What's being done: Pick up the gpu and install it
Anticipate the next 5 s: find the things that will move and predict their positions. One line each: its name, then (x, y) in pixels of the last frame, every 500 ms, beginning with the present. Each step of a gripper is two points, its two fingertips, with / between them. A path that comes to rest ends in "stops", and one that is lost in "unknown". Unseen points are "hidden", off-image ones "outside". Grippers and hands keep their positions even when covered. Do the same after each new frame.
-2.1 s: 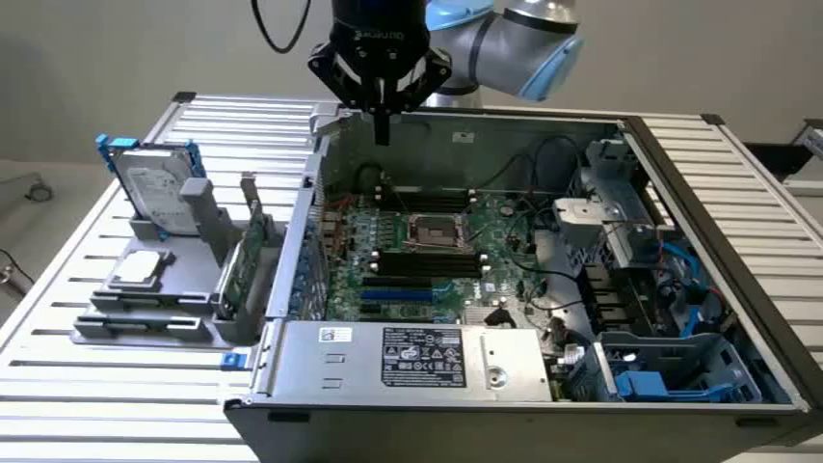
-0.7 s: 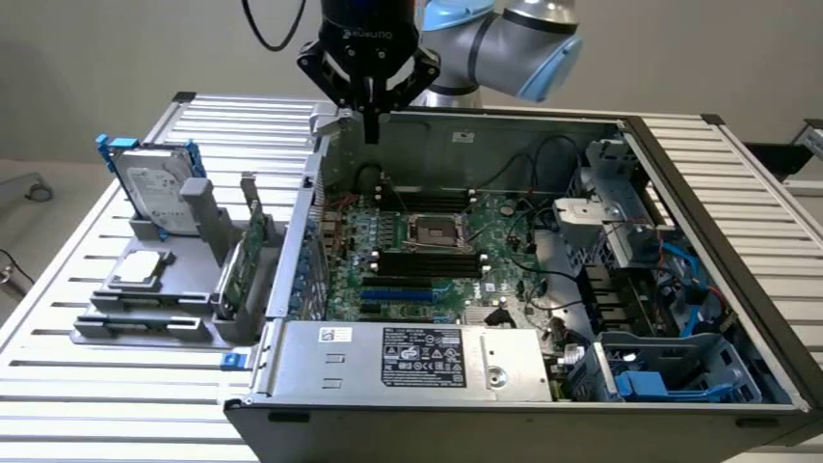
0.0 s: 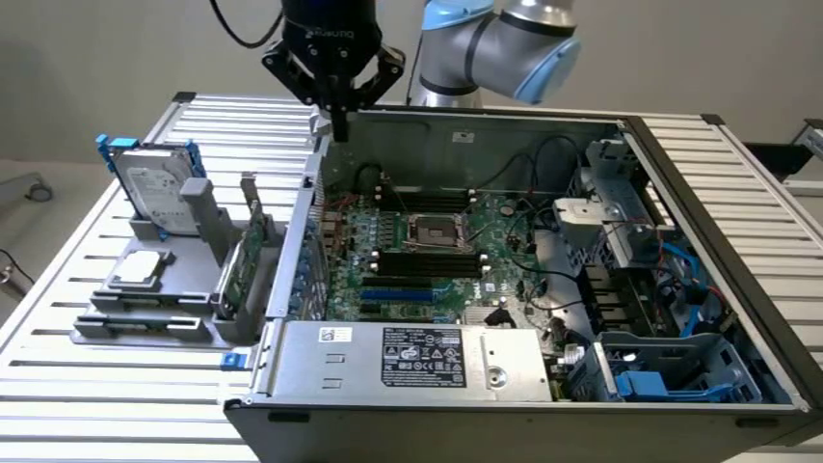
gripper: (341, 136)/(340, 136) (319, 136)/(319, 136) (298, 139)/(297, 139) (277, 142)/(276, 142) (256, 146)/(256, 146) (237, 151)/(236, 151) (228, 159)/(227, 159) (224, 163)/(223, 163) (222, 165)/(221, 165) (220, 167)/(219, 167) (217, 169)/(216, 169)

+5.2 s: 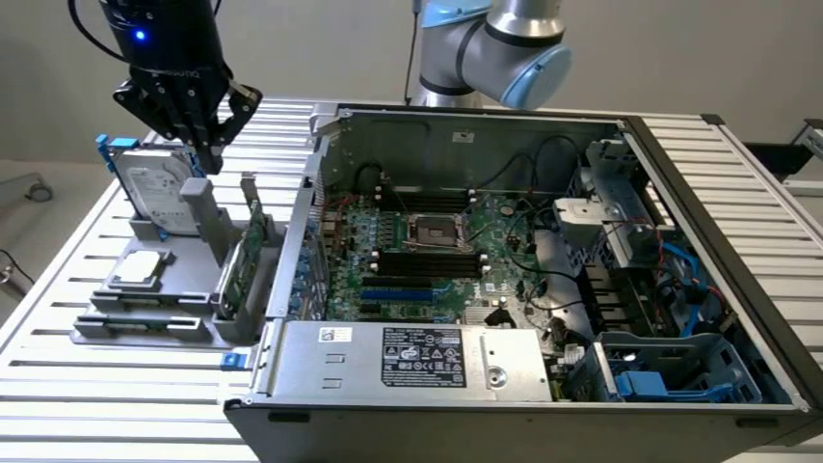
gripper: (215, 170)/(214, 170) (215, 170)/(214, 170) (215, 170)/(214, 170) (215, 170)/(214, 170) (224, 171)/(204, 170) (223, 180)/(198, 178) (221, 195)/(196, 193) (220, 209)/(194, 207) (225, 219)/(191, 217) (232, 225)/(199, 223) (241, 231)/(209, 229)

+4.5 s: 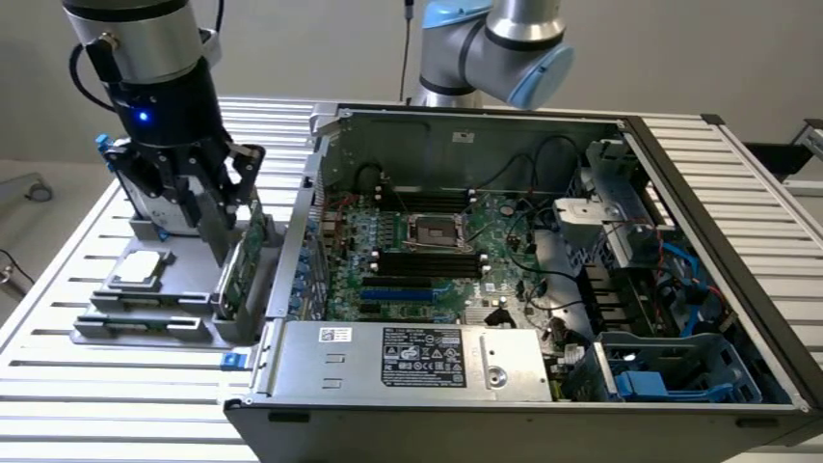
gripper: (232, 225)/(199, 223) (241, 231)/(209, 229) (246, 233)/(214, 231) (249, 234)/(218, 233) (249, 239)/(218, 237) (249, 244)/(219, 242) (250, 249)/(220, 247) (248, 253)/(219, 252) (252, 255)/(223, 254) stops

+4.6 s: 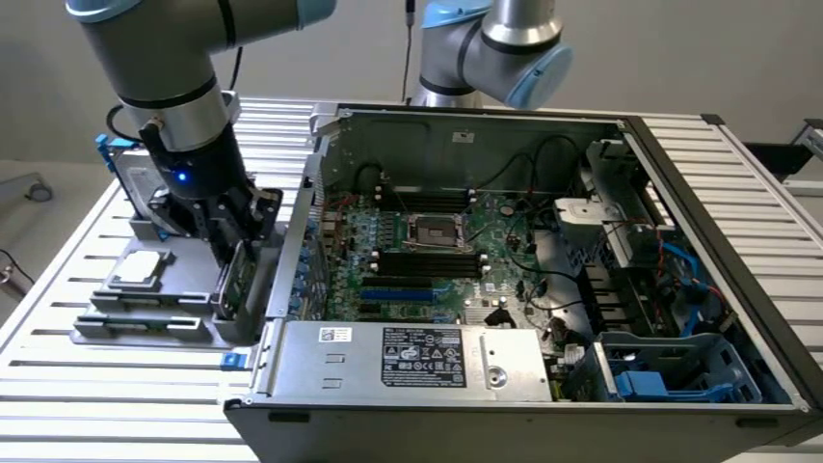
green graphics card: (240, 264) (240, 264) (240, 264) (240, 264) (240, 264) (240, 264) (240, 264) (239, 264) (238, 260) (234, 249) (230, 239)
gripper: (256, 256)/(227, 255) (253, 254)/(225, 254) (252, 254)/(223, 253) (250, 254)/(224, 254) (248, 254)/(227, 254) (246, 254)/(229, 254) (244, 254)/(231, 254) (244, 254)/(231, 254) (243, 253)/(230, 252) (239, 242)/(225, 242) (235, 229)/(220, 229)

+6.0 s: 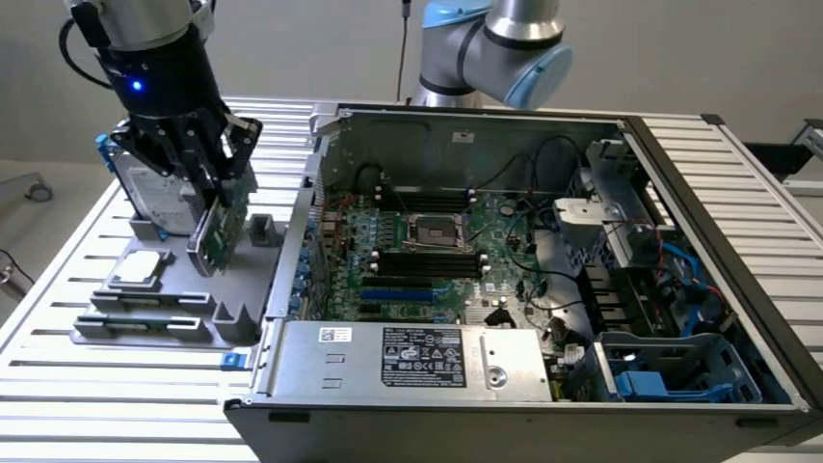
green graphics card: (222, 219) (228, 202) (234, 186) (240, 170) (253, 159) (273, 150) (293, 144) (317, 147) (342, 151) (368, 157) (396, 166)
gripper: (227, 200)/(211, 200) (228, 184)/(212, 184) (232, 167)/(216, 167) (241, 149)/(223, 149) (254, 131)/(236, 131) (274, 116)/(255, 116) (299, 114)/(280, 114) (325, 115)/(306, 115) (351, 116)/(332, 116) (377, 122)/(359, 122) (402, 132)/(384, 131)

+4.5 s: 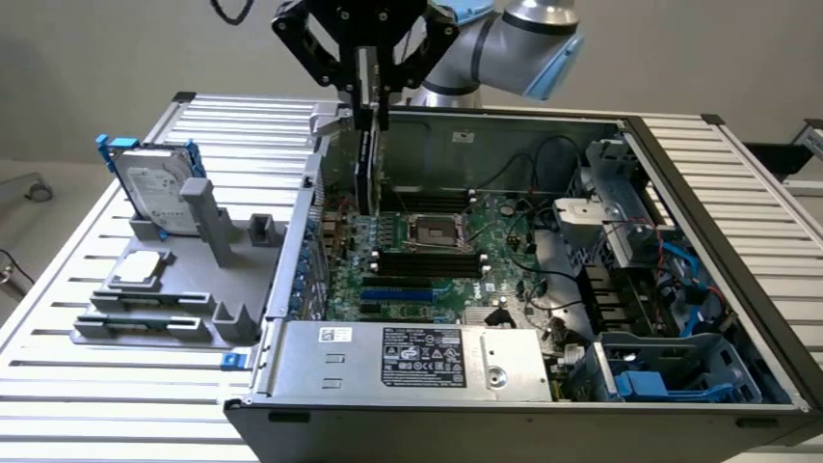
green graphics card: (368, 157) (396, 166) (422, 175) (440, 179) (451, 181) stops
gripper: (377, 122)/(359, 122) (402, 132)/(384, 131) (427, 140)/(409, 140) (449, 148)/(432, 148) stops

